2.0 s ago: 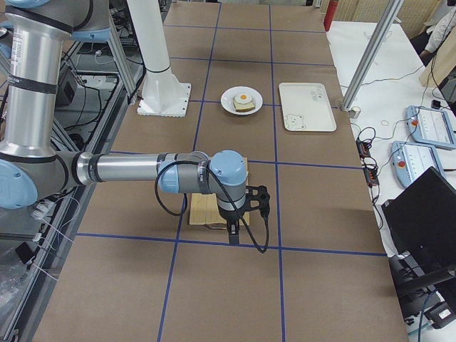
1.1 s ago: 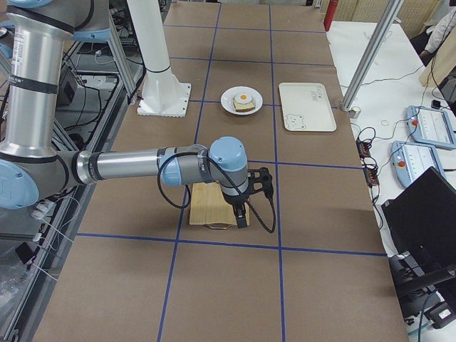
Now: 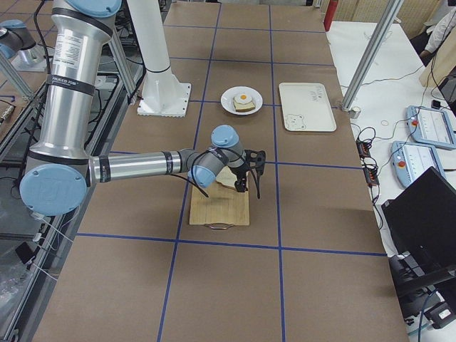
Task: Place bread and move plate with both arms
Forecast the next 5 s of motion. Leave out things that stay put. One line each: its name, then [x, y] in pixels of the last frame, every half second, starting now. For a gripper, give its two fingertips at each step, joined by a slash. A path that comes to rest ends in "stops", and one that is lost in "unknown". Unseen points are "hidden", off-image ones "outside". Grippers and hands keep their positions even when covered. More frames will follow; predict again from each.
plain bread slice: [227, 178] [227, 178] [227, 178] [227, 178] [226, 178] [225, 176] [225, 175] [226, 169] [244, 145] [262, 119] [265, 107]
robot's right gripper: [250, 172]/[246, 190] [247, 176]/[243, 190] [243, 181]/[240, 193] [241, 184]/[239, 192] [240, 186]/[239, 189] [239, 184]/[238, 185] [238, 182]/[238, 182] [242, 174]/[241, 175] [256, 150]/[256, 150] [268, 122]/[267, 122] [260, 102]/[260, 102]

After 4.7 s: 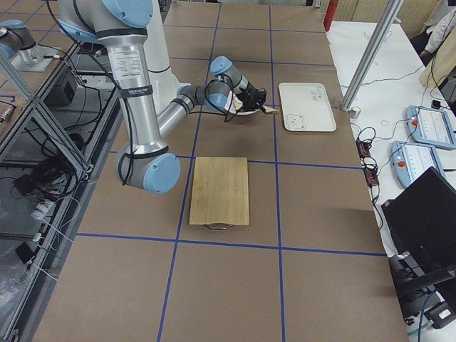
plain bread slice: [269, 110] [263, 105] [256, 100] [250, 98] [246, 99] [245, 100] hidden hidden hidden hidden [245, 100]
robot's left gripper: outside outside outside outside outside outside outside [265, 19]/[261, 19] [254, 44]/[253, 42] [242, 70]/[242, 68] [242, 84]/[243, 83]
robot's right gripper: [265, 112]/[265, 112] [257, 97]/[257, 98] [251, 93]/[251, 94] [245, 97]/[244, 97] [245, 96]/[239, 101] [256, 94]/[246, 105] [276, 119]/[273, 131] [272, 168]/[277, 187] [239, 217]/[243, 243] [225, 229]/[226, 256] [226, 228]/[227, 256]

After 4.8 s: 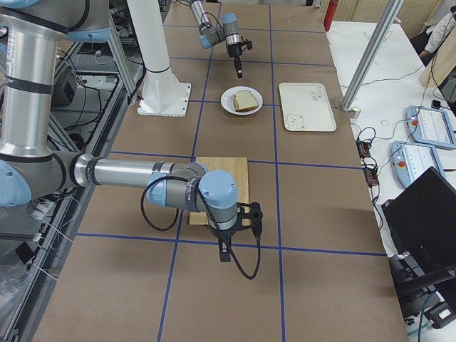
plain bread slice: [245, 100] [245, 100] [245, 100] [245, 100] [246, 101] [247, 101] [252, 98] [261, 93] [294, 89] [304, 92] [308, 96]
white round plate: [242, 100] [242, 100] [242, 100] [242, 101] [242, 102] [243, 102] [248, 99] [256, 94] [289, 91] [299, 94] [304, 98]
bread slice with fried egg: [244, 103] [244, 103] [244, 103] [244, 103] [245, 104] [246, 104] [251, 101] [259, 95] [292, 92] [302, 95] [306, 99]
robot's left gripper: [242, 80]/[242, 79] [241, 88]/[242, 87] [238, 91]/[239, 90] [237, 92]/[238, 91] [238, 95]/[239, 94] [238, 95]/[239, 95] [237, 92]/[237, 92] [248, 86]/[248, 85] [277, 83]/[278, 83] [295, 91]/[295, 91] [295, 95]/[297, 94]

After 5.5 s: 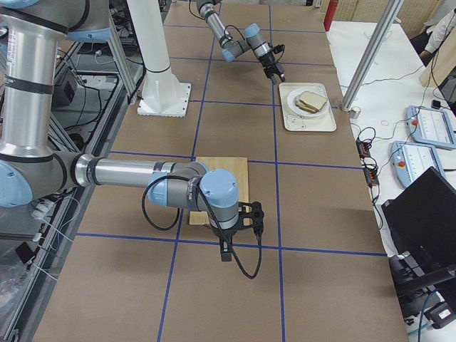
robot's left gripper: [279, 85]/[286, 82] [267, 59]/[270, 62] [271, 28]/[267, 35] [270, 1]/[265, 9] outside outside stops

